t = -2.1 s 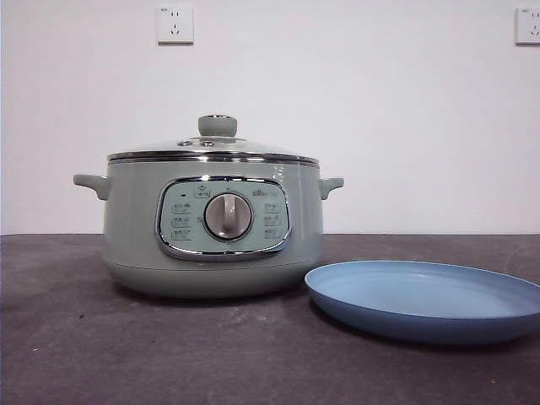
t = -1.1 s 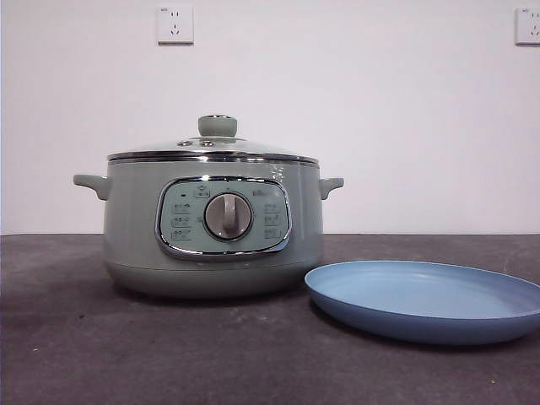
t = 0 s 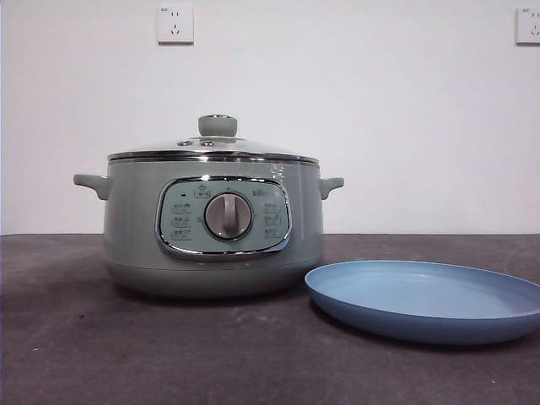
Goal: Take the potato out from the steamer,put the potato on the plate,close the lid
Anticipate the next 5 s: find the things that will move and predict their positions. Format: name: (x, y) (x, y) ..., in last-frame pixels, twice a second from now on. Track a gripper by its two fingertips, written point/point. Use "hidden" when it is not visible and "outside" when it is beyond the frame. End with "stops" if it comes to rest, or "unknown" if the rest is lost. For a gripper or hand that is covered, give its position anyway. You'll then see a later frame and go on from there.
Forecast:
glass steamer lid with knob: (213, 146) (213, 146) (213, 146) (213, 146) (214, 145) (187, 105) (137, 41) (89, 0) hidden hidden hidden
left gripper: outside (93, 42)/(120, 1) (168, 93)/(212, 70) (196, 131)/(247, 116) (203, 135)/(241, 127) (176, 85)/(210, 83) (138, 18)/(175, 20) outside outside outside outside
right gripper: outside outside outside outside outside outside (447, 0)/(484, 23) (292, 16)/(353, 72) (197, 98)/(268, 129) (180, 181)/(251, 189) (191, 166)/(258, 173)

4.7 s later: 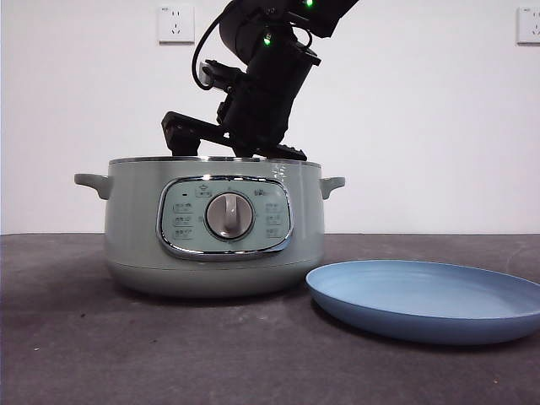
glass steamer lid with knob: hidden hidden hidden hidden hidden (84, 0) (96, 0) (139, 22) (187, 78) (211, 127) (213, 141)
orange-brown potato: hidden hidden (276, 62) (381, 44) (411, 153) (420, 255) (423, 278) stops
left gripper: outside outside outside outside outside outside outside outside (185, 70)/(221, 68) (200, 109)/(232, 105) (203, 126)/(234, 122)
right gripper: (181, 206)/(251, 209) (197, 141)/(262, 150) (239, 62)/(302, 76) (337, 47)/(415, 47) (364, 162)/(448, 154) (373, 262)/(454, 254) (376, 285)/(456, 277) (376, 268)/(459, 268) (395, 166)/(478, 179) outside outside

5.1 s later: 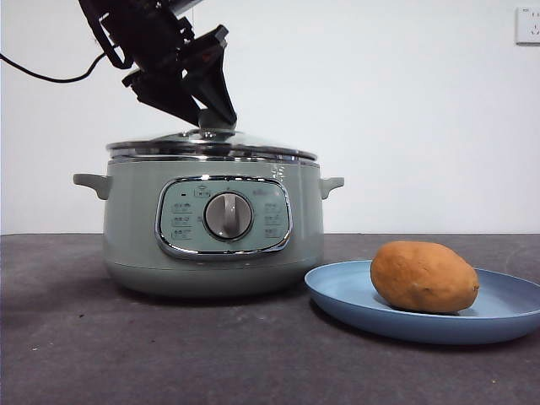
left gripper: (202, 127)/(234, 124) (198, 127)/(240, 118) (166, 82)/(210, 63) outside outside outside outside outside outside outside outside

